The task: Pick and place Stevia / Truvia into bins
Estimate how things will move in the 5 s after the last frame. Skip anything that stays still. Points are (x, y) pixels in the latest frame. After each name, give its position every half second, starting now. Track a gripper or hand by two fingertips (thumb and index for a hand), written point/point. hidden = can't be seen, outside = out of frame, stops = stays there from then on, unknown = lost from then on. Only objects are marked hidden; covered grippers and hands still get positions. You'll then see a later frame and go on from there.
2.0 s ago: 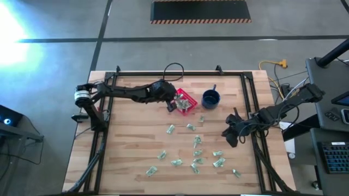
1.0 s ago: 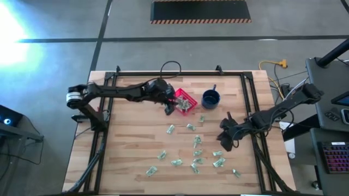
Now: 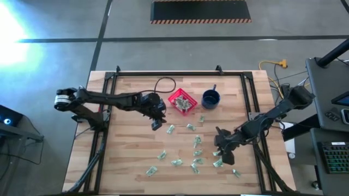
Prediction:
green sweetener packet: (218, 154) (217, 153) (217, 152) (215, 149) (205, 144) (195, 119) (189, 97) (182, 99) stops
robot's left gripper: (165, 117)/(166, 121) (162, 120)/(163, 124) (162, 120)/(163, 125) (162, 120)/(163, 125) (162, 120)/(163, 125) (161, 125)/(162, 129) (161, 125)/(162, 129) (162, 122)/(164, 127) (163, 120)/(165, 124) (169, 121)/(171, 125) (170, 122)/(172, 126)
robot's right gripper: (218, 155)/(218, 151) (218, 155)/(218, 151) (218, 154)/(218, 150) (217, 152)/(217, 151) (206, 151)/(206, 150) (192, 120)/(192, 120) (191, 95)/(192, 95) (184, 103)/(184, 102) (184, 103)/(186, 99) (204, 112)/(205, 109) (218, 119)/(218, 117)

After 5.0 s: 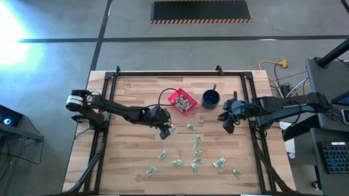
green sweetener packet: (171, 129) (171, 129) (171, 129) (172, 128) (175, 125) (181, 101) stops
robot's left gripper: (170, 122)/(172, 126) (171, 125)/(173, 129) (170, 126)/(171, 131) (170, 128)/(171, 130) (176, 124)/(176, 124) (179, 102)/(179, 103) (178, 97)/(178, 98) (176, 96)/(178, 100) (175, 95)/(177, 100) (174, 100)/(176, 104) (174, 102)/(176, 107)
robot's right gripper: (218, 119)/(218, 117) (218, 120)/(219, 118) (218, 120)/(218, 118) (217, 120)/(218, 118) (217, 120)/(218, 118) (215, 121)/(215, 119) (213, 124)/(213, 122) (215, 135)/(216, 133) (225, 165)/(224, 163) (219, 169)/(218, 165) (216, 166)/(216, 161)

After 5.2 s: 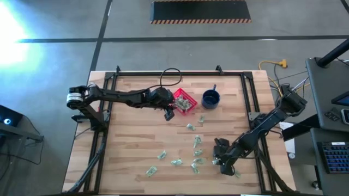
green sweetener packet: (216, 162) (218, 160) (218, 158) (213, 148) (204, 120) (194, 104) (186, 102) (181, 99) stops
robot's left gripper: (174, 103)/(176, 107) (174, 103)/(176, 108) (173, 104)/(175, 108) (172, 107)/(173, 111) (163, 120)/(163, 125) (162, 114)/(163, 119) (156, 117)/(158, 122) (157, 117)/(159, 122) (157, 117)/(159, 122) (159, 131)/(159, 136) (158, 149)/(158, 154)
robot's right gripper: (216, 164)/(216, 159) (218, 161)/(218, 157) (218, 158)/(218, 158) (213, 151)/(213, 151) (206, 121)/(206, 121) (194, 105)/(194, 105) (188, 103)/(188, 103) (182, 100)/(182, 100) (181, 101)/(183, 98) (188, 116)/(187, 112) (201, 126)/(200, 123)

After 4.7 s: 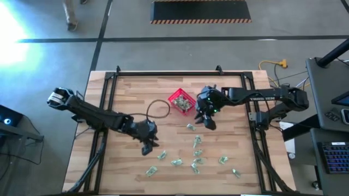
green sweetener packet: (162, 155) (162, 155) (162, 155) hidden hidden hidden hidden (180, 97) (180, 96) (181, 97) (182, 99)
person's left hand: outside outside outside outside outside outside outside outside outside (32, 44)/(37, 45) (43, 76)/(49, 77)
robot's left gripper: (158, 140)/(159, 145) (159, 154)/(160, 159) (161, 152)/(163, 158) (162, 152)/(163, 157) (162, 152)/(163, 155) (166, 152)/(166, 153) (174, 127)/(174, 127) (178, 99)/(178, 100) (177, 93)/(177, 93) (177, 95)/(179, 99) (174, 96)/(176, 102)
robot's right gripper: (195, 123)/(195, 120) (203, 126)/(202, 123) (207, 126)/(206, 123) (209, 127)/(208, 125) (209, 127)/(208, 125) (209, 127)/(208, 125) (209, 127)/(208, 125) (208, 126)/(208, 125) (205, 124)/(205, 123) (202, 124)/(202, 123) (215, 138)/(215, 136)

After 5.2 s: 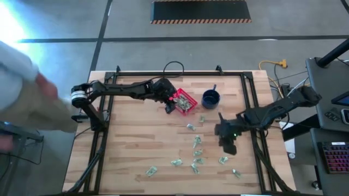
green sweetener packet: (223, 160) (223, 160) hidden hidden hidden hidden (203, 117) (191, 106) (186, 101) (182, 101) (183, 102)
robot's left gripper: (174, 96)/(176, 102) (173, 97)/(176, 103) (172, 98)/(174, 104) (172, 98)/(174, 104) (172, 98)/(174, 104) (171, 99)/(174, 105) (168, 94)/(170, 100) (157, 105)/(159, 111) (152, 118)/(154, 124) (152, 122)/(155, 127) (151, 138)/(152, 144)
robot's right gripper: (219, 145)/(219, 143) (223, 157)/(222, 154) (222, 161)/(220, 155) (224, 161)/(223, 155) (224, 157)/(223, 156) (216, 150)/(216, 150) (208, 121)/(208, 121) (193, 107)/(193, 107) (188, 101)/(188, 101) (184, 101)/(185, 100) (188, 106)/(188, 102)

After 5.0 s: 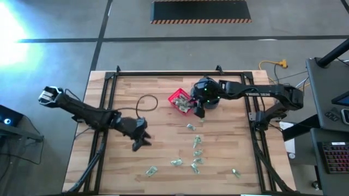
green sweetener packet: (151, 171) (151, 171) (151, 171) (151, 171) (152, 169) (157, 154) (169, 125) (178, 106) (183, 101) (185, 103) (185, 104)
robot's left gripper: (151, 138)/(152, 144) (149, 161)/(149, 168) (152, 167)/(154, 175) (150, 167)/(153, 174) (150, 169)/(151, 169) (157, 159)/(157, 159) (167, 120)/(167, 120) (176, 103)/(176, 103) (179, 100)/(179, 100) (183, 94)/(184, 98) (181, 94)/(182, 99)
robot's right gripper: (188, 106)/(188, 102) (198, 115)/(198, 112) (201, 115)/(200, 112) (203, 119)/(203, 116) (205, 123)/(205, 120) (206, 125)/(206, 123) (206, 127)/(206, 126) (208, 134)/(208, 132) (211, 141)/(211, 139) (222, 153)/(223, 152) (233, 177)/(235, 175)

